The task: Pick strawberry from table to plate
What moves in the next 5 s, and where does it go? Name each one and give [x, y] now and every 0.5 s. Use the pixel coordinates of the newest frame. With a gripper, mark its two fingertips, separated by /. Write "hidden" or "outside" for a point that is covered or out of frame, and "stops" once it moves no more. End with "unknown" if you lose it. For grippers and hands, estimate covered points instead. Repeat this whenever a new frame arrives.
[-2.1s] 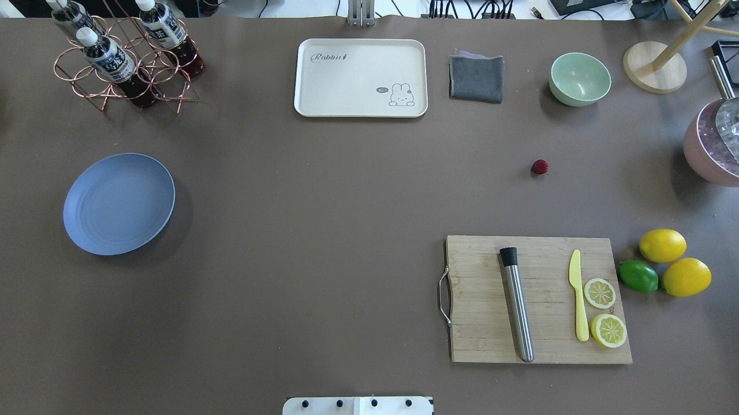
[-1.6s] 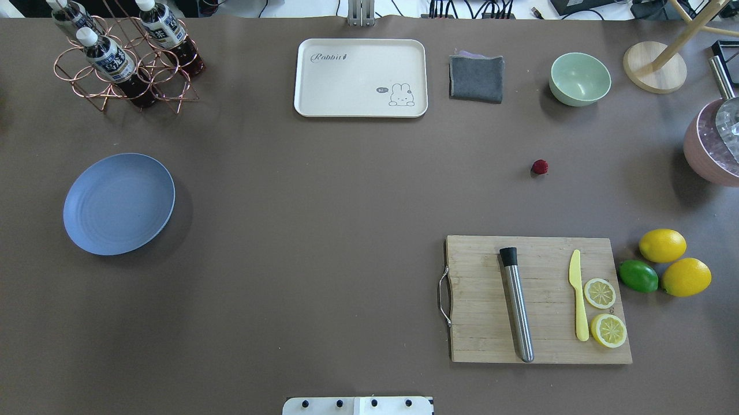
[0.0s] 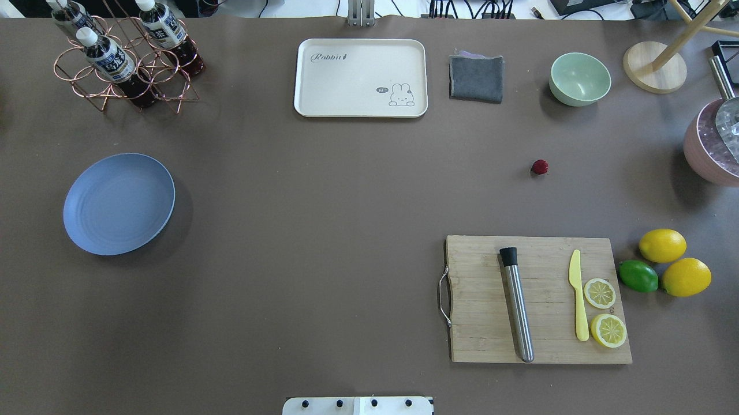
robot's left gripper: outside outside outside outside outside outside outside outside outside outside outside/[17, 124]

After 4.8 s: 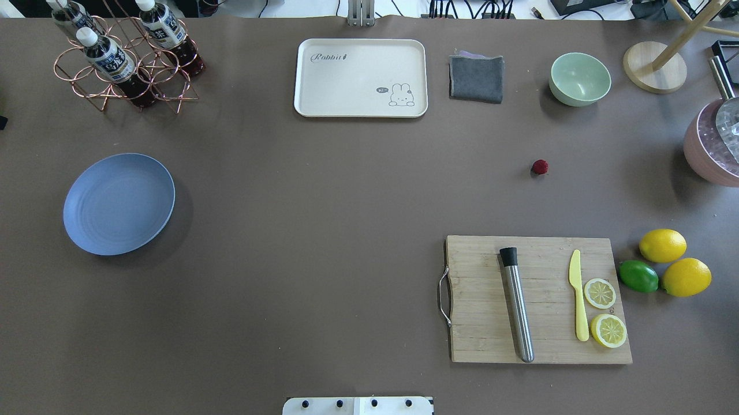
blue plate: [119, 204] [119, 204] [119, 204] [119, 204] [119, 204] [120, 204] [126, 207] [141, 208] [173, 172] [292, 189] [373, 230]
robot's left gripper: outside/[4, 123] outside/[27, 134] [10, 149]/[46, 156] [43, 178]/[78, 184] [52, 193]/[85, 199] [55, 194]/[87, 200] [79, 196]/[85, 197] [92, 201]/[93, 201] [121, 166]/[122, 166] [235, 181]/[236, 181] [314, 222]/[315, 222]
robot's right gripper: outside outside outside [724, 138]/outside [724, 139]/outside [725, 141]/outside [727, 144]/outside [729, 149]/outside [736, 160]/outside outside [736, 168]/outside

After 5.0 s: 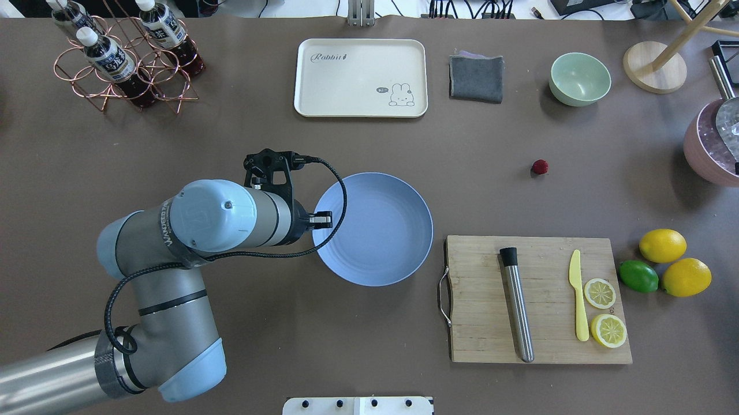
blue plate: [373, 229] [374, 234] [370, 239] [365, 245] stops
red strawberry: [539, 167] [539, 167] [539, 167] [539, 167] [539, 167] [539, 167] [539, 167] [539, 167] [541, 151] [510, 149] hidden
robot's left gripper: [313, 221]/[314, 221] [317, 228]/[318, 228] [314, 232]/[316, 232] [309, 240]/[310, 240] [299, 237]/[325, 237] [286, 236]/[330, 237] [285, 235]/[329, 236] [286, 234]/[330, 236] [273, 213]/[317, 215] [207, 159]/[252, 166] [145, 115]/[195, 123]
robot's right gripper: [738, 170]/outside [671, 144]/[710, 153] [601, 140]/[641, 149] [569, 149]/[610, 158] [548, 157]/[588, 163] [534, 159]/[574, 164] [525, 164]/[564, 168] [532, 165]/[550, 167] [536, 148]/[548, 150] [508, 143]/[521, 145] [418, 183]/[432, 185]

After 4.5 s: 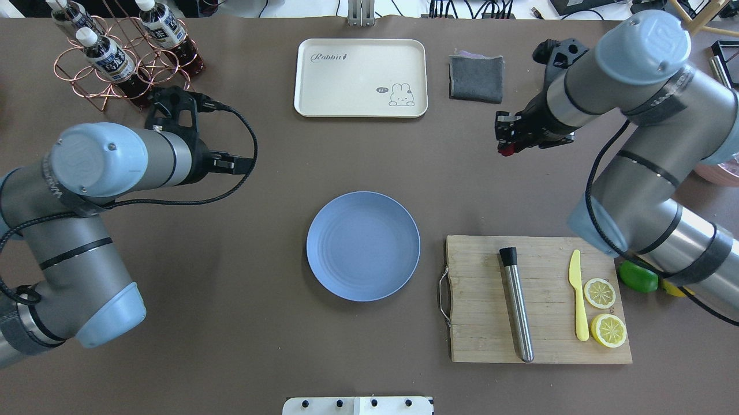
red strawberry: [507, 149] hidden hidden hidden hidden hidden hidden [364, 244] stops
robot's left gripper: [201, 156]/[247, 164] [141, 112]/[190, 119] [66, 107]/[118, 110] outside/[36, 146] outside outside outside outside outside outside outside
robot's right gripper: [502, 145]/[515, 148] [411, 187]/[424, 189] [353, 234]/[366, 234] [347, 227]/[360, 226] [360, 228]/[372, 227] [358, 242]/[371, 241] [350, 237]/[378, 236] [393, 185]/[441, 187] [559, 140]/[605, 138] outside outside

